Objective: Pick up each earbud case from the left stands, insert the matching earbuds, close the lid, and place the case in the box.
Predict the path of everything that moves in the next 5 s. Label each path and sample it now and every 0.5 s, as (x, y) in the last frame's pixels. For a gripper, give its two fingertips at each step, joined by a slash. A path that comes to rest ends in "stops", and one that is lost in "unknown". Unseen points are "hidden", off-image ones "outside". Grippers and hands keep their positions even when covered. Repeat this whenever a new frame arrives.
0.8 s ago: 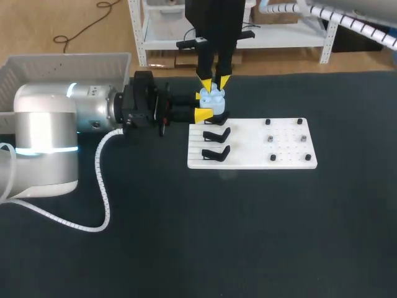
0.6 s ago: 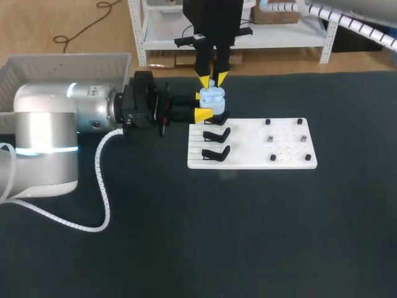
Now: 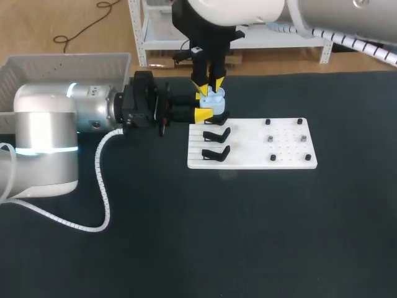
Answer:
robot's right gripper: (206, 94)/(213, 91) (208, 93)/(214, 90) (207, 98)/(213, 95) (206, 99)/(213, 96) (205, 99)/(212, 96) (199, 100)/(214, 93) (194, 78)/(234, 69) (213, 63)/(253, 66) (216, 81)/(254, 83) (221, 86)/(258, 91) (221, 81)/(258, 86)

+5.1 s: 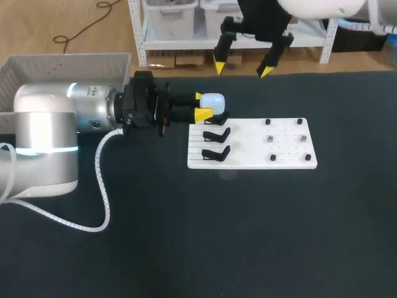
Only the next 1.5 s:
light blue earbud case: (212, 104) (189, 80) (149, 60) (84, 47)
robot's left gripper: (212, 103)/(212, 110) (201, 88)/(202, 95) (148, 52)/(150, 58) (81, 48)/(87, 52)
robot's right gripper: (221, 74)/(258, 78) (232, 79)/(275, 75) (236, 91)/(279, 87) (236, 92)/(279, 87)

